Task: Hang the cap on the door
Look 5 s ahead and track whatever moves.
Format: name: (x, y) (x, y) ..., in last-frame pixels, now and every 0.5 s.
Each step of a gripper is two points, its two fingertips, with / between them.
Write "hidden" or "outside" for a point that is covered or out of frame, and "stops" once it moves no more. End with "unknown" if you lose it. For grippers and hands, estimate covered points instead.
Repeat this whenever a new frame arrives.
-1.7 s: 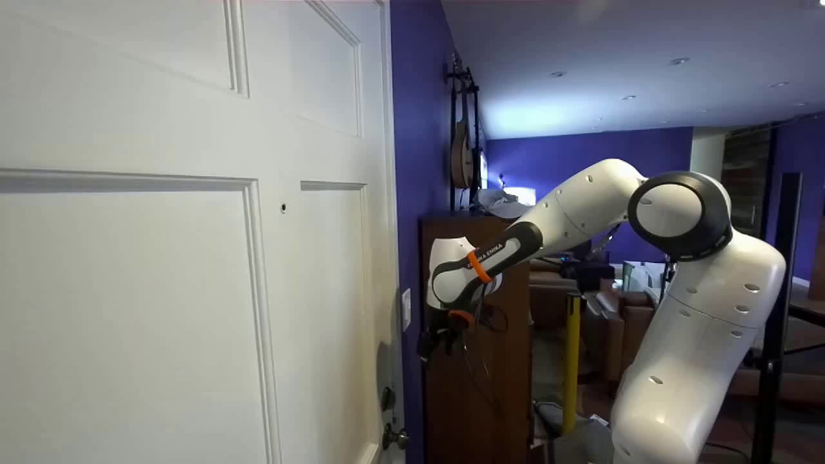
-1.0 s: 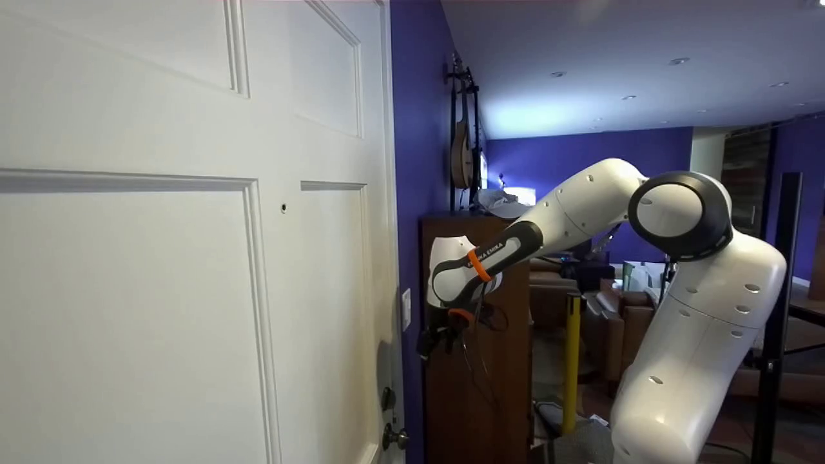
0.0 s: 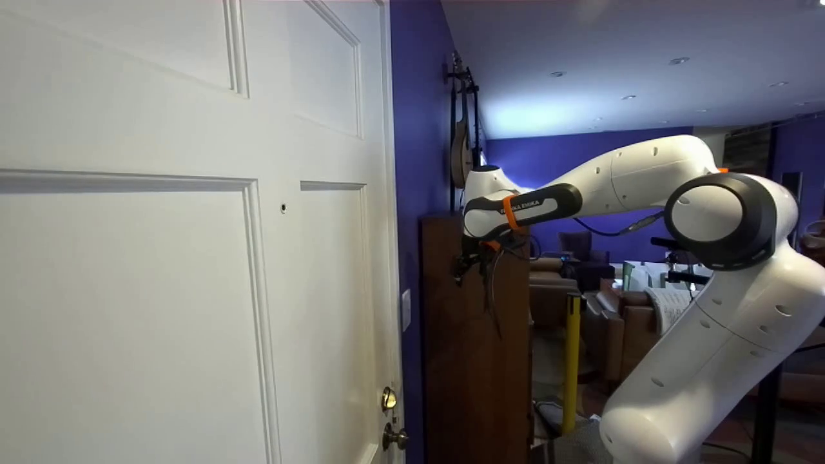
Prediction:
gripper: (481, 275)/(459, 285) (486, 263)/(464, 272) (491, 248)/(469, 256) (514, 213)/(491, 220) (520, 198)/(500, 206) (518, 195)/(498, 203) (520, 198)/(499, 203) (524, 190)/(504, 194) (523, 196)/(502, 197) (520, 198)/(500, 199) (510, 204)/(500, 204)

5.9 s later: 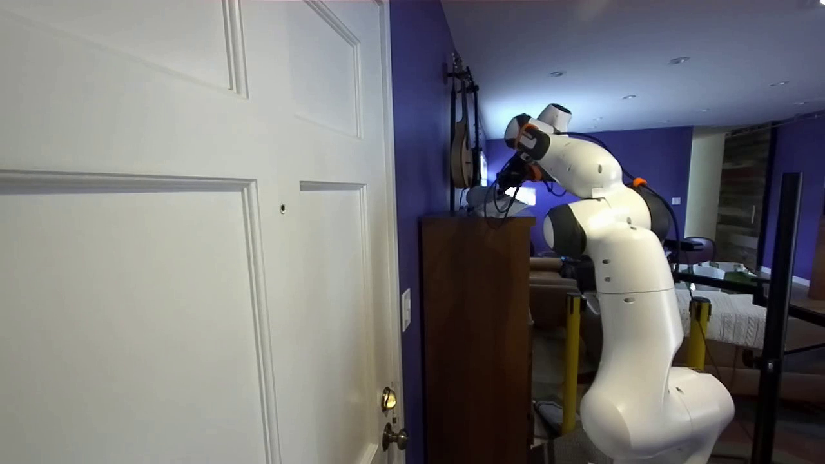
light grey baseball cap: (495, 201) (491, 198) (485, 202) (476, 214) (463, 237) (460, 257) (461, 275) (457, 286) (445, 308) (428, 353) (405, 389)
gripper: (500, 195)/(500, 195) (499, 188)/(499, 188) (495, 191)/(494, 191) (482, 199)/(482, 199) (467, 219)/(467, 219) (463, 245)/(463, 245) (466, 260)/(465, 260) (463, 262)/(463, 262) (449, 285)/(448, 284) (434, 324)/(434, 323) (411, 357)/(411, 357)

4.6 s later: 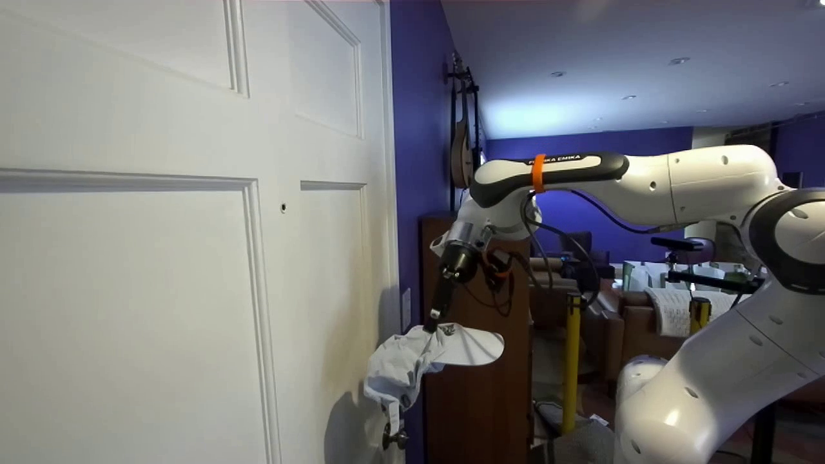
light grey baseball cap: (424, 362) (400, 396) (384, 414) (379, 420) (380, 422) (382, 429) (374, 429) (360, 434) (358, 444) (363, 450) (368, 457)
gripper: (430, 332)/(430, 331) (407, 363)/(407, 362) (394, 381)/(394, 380) (390, 385)/(390, 385) (391, 388)/(391, 388) (396, 397)/(396, 397) (393, 399)/(394, 399) (372, 398)/(373, 399) (369, 420)/(370, 420) (374, 429)/(375, 429) (377, 439)/(378, 440)

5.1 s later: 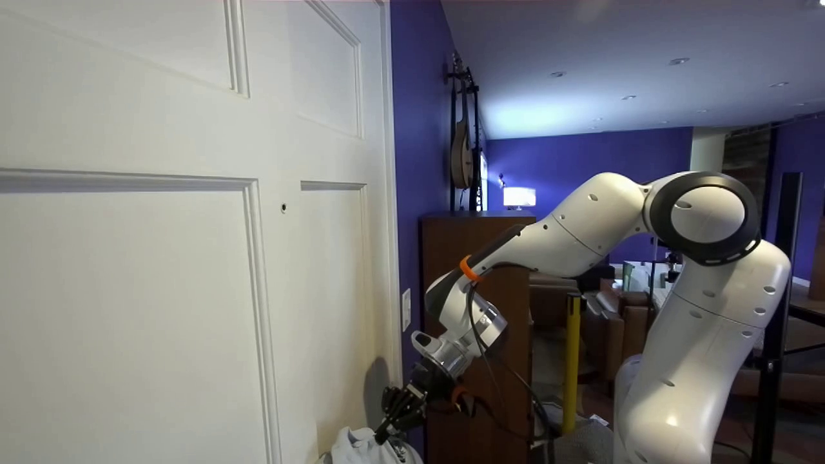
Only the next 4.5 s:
gripper: (377, 440)/(378, 441) (379, 447)/(380, 448) (381, 452)/(382, 453) (382, 454)/(383, 455) (378, 447)/(384, 457) (376, 435)/(388, 454) (378, 426)/(388, 439) (392, 412)/(403, 415) (415, 378)/(429, 376) (436, 339)/(452, 335)

